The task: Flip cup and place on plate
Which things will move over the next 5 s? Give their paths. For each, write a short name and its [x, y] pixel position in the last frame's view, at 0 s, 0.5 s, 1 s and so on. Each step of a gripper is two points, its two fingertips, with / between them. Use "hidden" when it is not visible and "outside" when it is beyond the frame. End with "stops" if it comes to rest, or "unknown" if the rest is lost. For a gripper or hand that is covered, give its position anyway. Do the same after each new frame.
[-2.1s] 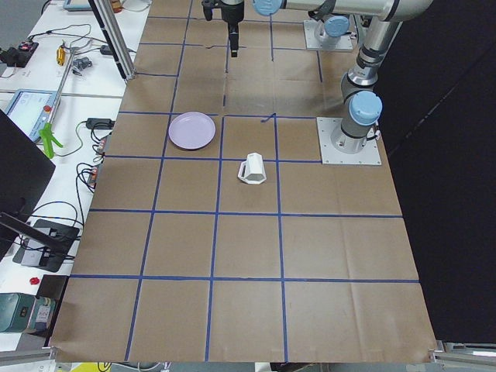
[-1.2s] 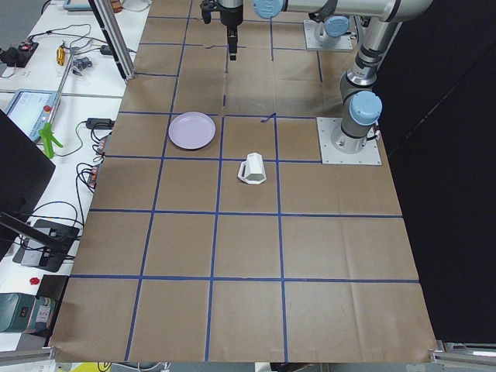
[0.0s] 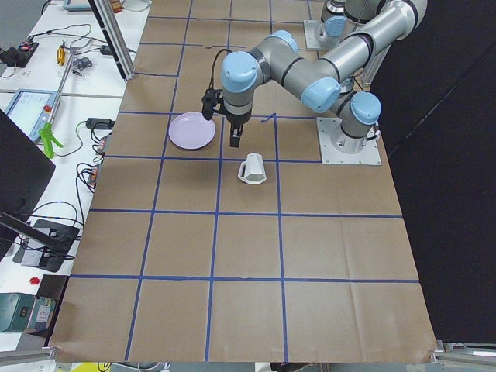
white faceted cup: [253, 169] [253, 169] [253, 169] [253, 169] [253, 169] [252, 169] [251, 168] [249, 168] [246, 159] [238, 134] [228, 112]
robot's left gripper: [236, 144]/[240, 120] [245, 178]/[249, 152] [249, 189]/[254, 169] [251, 187]/[257, 171] [252, 180]/[256, 165] [251, 177]/[255, 163] [249, 172]/[252, 162] [250, 167]/[250, 165] [249, 163]/[249, 162] [244, 133]/[244, 132] [226, 97]/[226, 96]

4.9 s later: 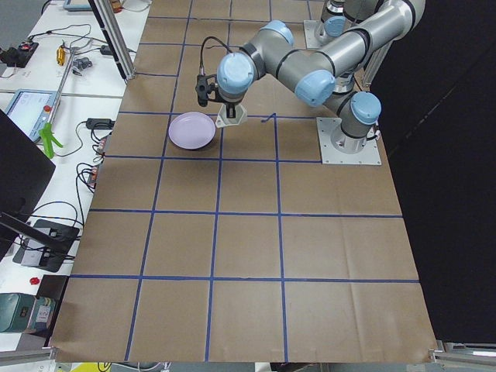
white faceted cup: [232, 114] [215, 105] [198, 96] [189, 99] [185, 114] [185, 122] stops
robot's left gripper: [230, 104]/[230, 104] [213, 77]/[213, 77] [199, 72]/[199, 72] [188, 91]/[188, 91] [184, 105]/[185, 105] [188, 113]/[189, 112] [189, 112]/[195, 104] [203, 95]/[210, 81] [222, 69]/[226, 54] [235, 53]/[239, 39] [237, 55]/[240, 40]

